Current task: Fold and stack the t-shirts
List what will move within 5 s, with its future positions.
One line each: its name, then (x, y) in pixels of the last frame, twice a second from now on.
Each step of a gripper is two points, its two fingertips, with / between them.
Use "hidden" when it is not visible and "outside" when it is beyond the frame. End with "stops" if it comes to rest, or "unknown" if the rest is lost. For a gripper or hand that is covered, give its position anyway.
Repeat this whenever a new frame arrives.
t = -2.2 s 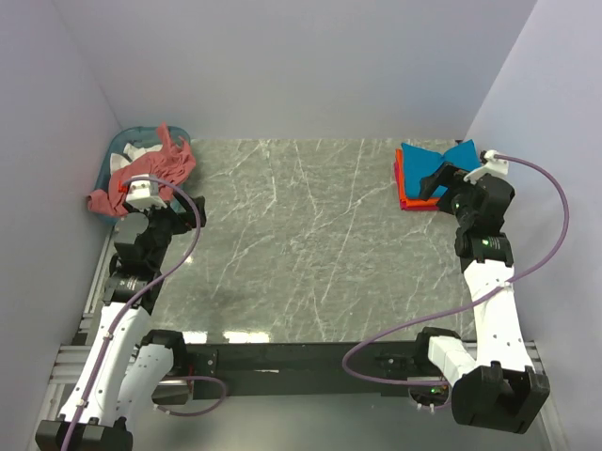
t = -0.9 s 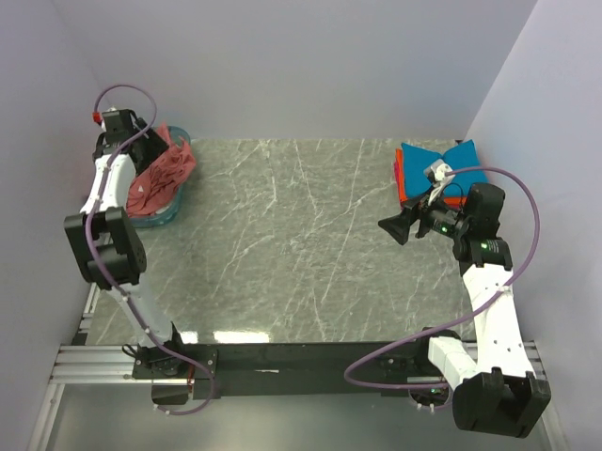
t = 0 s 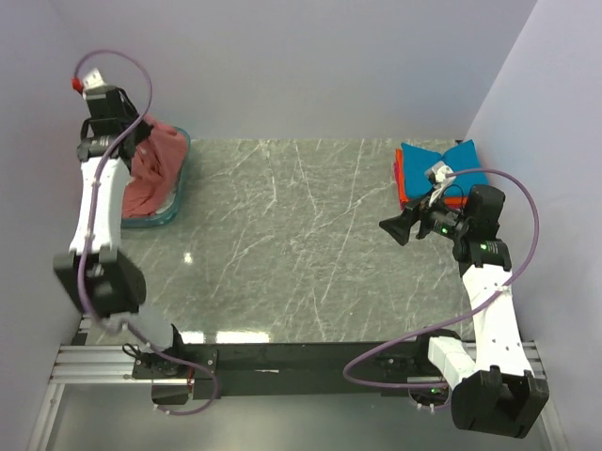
salmon red t-shirt: (146, 169) (224, 155) (284, 191) (317, 241) (316, 255) stops
robot's left gripper: (146, 124)/(146, 124) (192, 75)/(192, 75) (285, 117)/(285, 117) (310, 198)/(310, 199) (288, 226)/(309, 230) (243, 194)/(276, 196) (217, 206)/(253, 212) (213, 211)/(248, 219) (211, 211)/(247, 219) (209, 211)/(245, 219) (204, 209)/(241, 216)
robot's right gripper: (381, 221)/(401, 205) (386, 219)/(407, 204) (393, 217)/(416, 202) (393, 218)/(416, 203) (392, 219)/(415, 205) (382, 228)/(401, 211) (348, 259)/(359, 233) (338, 272)/(346, 243) (322, 292)/(325, 261) (299, 288)/(304, 265) (302, 279)/(303, 277)

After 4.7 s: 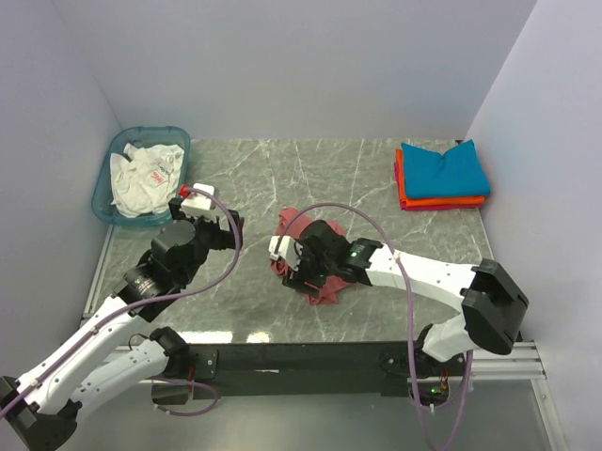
salmon red t-shirt: (313, 256) (315, 253) (322, 249) (332, 245) (334, 238) (324, 219) (315, 191) (329, 172) (338, 163) (315, 208) (321, 248)
robot's left gripper: (206, 209)/(242, 217) (206, 209)/(241, 216) (249, 213)/(275, 217) (282, 229)/(300, 227) (297, 225)/(297, 225) (254, 184)/(254, 184) (215, 181)/(215, 181) (247, 181)/(248, 181) (255, 91)/(255, 91) (252, 218)/(252, 218) (241, 275)/(257, 267)
robot's right gripper: (297, 290)/(301, 268) (318, 256)/(318, 256) (384, 213)/(384, 213) (391, 214)/(391, 214) (391, 214)/(391, 214) (401, 175)/(401, 175) (462, 131)/(462, 131) (416, 129)/(416, 129) (440, 68)/(440, 68) (367, 222)/(367, 222) (343, 312)/(337, 287)

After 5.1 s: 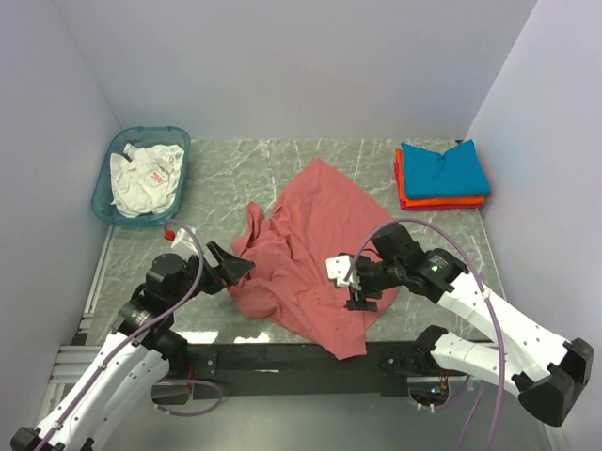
salmon red t-shirt: (323, 259) (323, 259) (323, 259) (344, 265) (344, 265) (344, 265) (344, 265) (343, 260) (331, 244) stops
robot's left gripper: (236, 272)/(253, 263) (227, 261)/(251, 245) (223, 258)/(246, 244) (228, 263)/(248, 250) (241, 244)/(262, 235) (254, 215)/(272, 210) (266, 228)/(270, 228) (250, 185)/(250, 185) (226, 154)/(248, 149) (175, 178)/(204, 170) (163, 215)/(196, 207)
robot's right gripper: (344, 305)/(340, 277) (387, 250)/(400, 240) (404, 253)/(414, 249) (435, 267)/(435, 267) (416, 258)/(427, 251) (363, 245)/(369, 237) (362, 247)/(369, 239) (362, 248)/(369, 240) (354, 262)/(359, 251) (326, 276)/(329, 264) (317, 276)/(320, 266)

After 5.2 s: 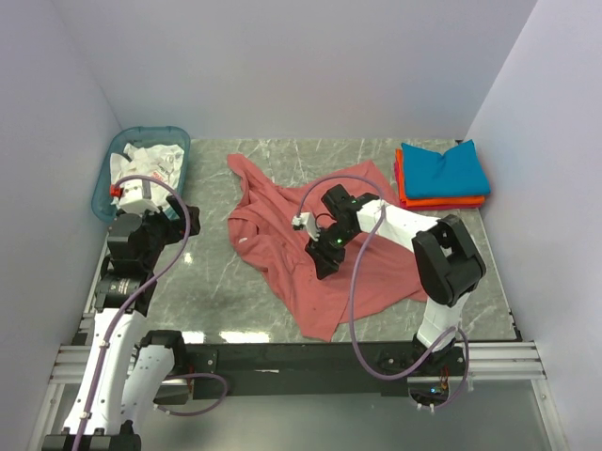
salmon red t-shirt: (330, 243) (330, 243) (330, 243) (330, 243) (330, 244) (329, 245) (309, 262) stops
robot's left gripper: (164, 215)/(196, 208) (164, 215)/(196, 208) (164, 215)/(196, 208) (164, 215)/(196, 208) (164, 215)/(196, 208) (164, 215)/(196, 208) (145, 215)/(178, 204) (163, 215)/(194, 206) (190, 223)/(216, 218) stops
robot's right gripper: (318, 278)/(320, 269) (320, 279)/(322, 269) (320, 276)/(323, 267) (320, 276)/(321, 271) (320, 278)/(320, 278) (299, 307)/(299, 307) (230, 357)/(225, 350) (283, 248)/(284, 237) (375, 237)/(385, 234) (399, 242)/(410, 241) (407, 243)/(407, 243)

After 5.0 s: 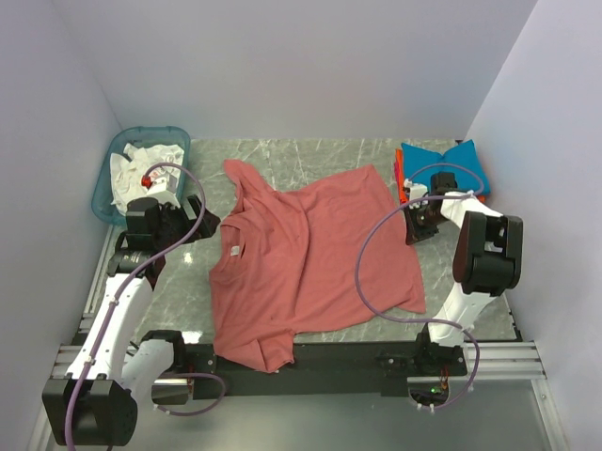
robot's left gripper: (192, 224)/(218, 219) (192, 224)/(219, 219) (208, 216)/(230, 207) (220, 181)/(232, 172) (220, 170)/(230, 164) (225, 167)/(228, 166) (228, 154)/(228, 154) (207, 137)/(215, 129) (189, 135)/(206, 126) (201, 245)/(216, 234) (210, 239)/(224, 233)
robot's right gripper: (407, 243)/(407, 243) (411, 260)/(411, 260) (380, 232)/(387, 227) (349, 245)/(354, 238) (351, 240)/(357, 233) (352, 239)/(359, 232) (353, 239)/(360, 232) (354, 242)/(361, 235) (328, 266)/(331, 255) (341, 253)/(346, 242) (347, 249)/(352, 239)

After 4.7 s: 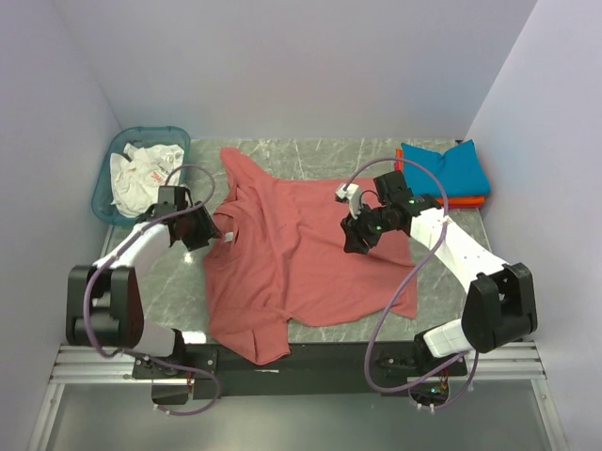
salmon red t-shirt: (303, 257) (303, 257) (303, 257) (303, 257) (303, 257) (299, 257) (290, 258) stops
robot's left gripper: (208, 242)/(221, 235) (213, 242)/(226, 237) (207, 243)/(207, 243) (203, 241)/(214, 237) (220, 242)/(223, 241) (196, 239)/(196, 239) (175, 248)/(177, 247) (179, 224)/(199, 215) (210, 181)/(224, 176) (202, 180)/(219, 174) (213, 192)/(228, 188)
robot's right gripper: (345, 250)/(350, 240) (351, 246)/(357, 236) (356, 244)/(362, 235) (357, 244)/(363, 235) (358, 244)/(363, 235) (359, 245)/(365, 236) (366, 243)/(373, 235) (368, 243)/(376, 235) (366, 236)/(375, 230) (365, 224)/(374, 219) (366, 247)/(374, 242)

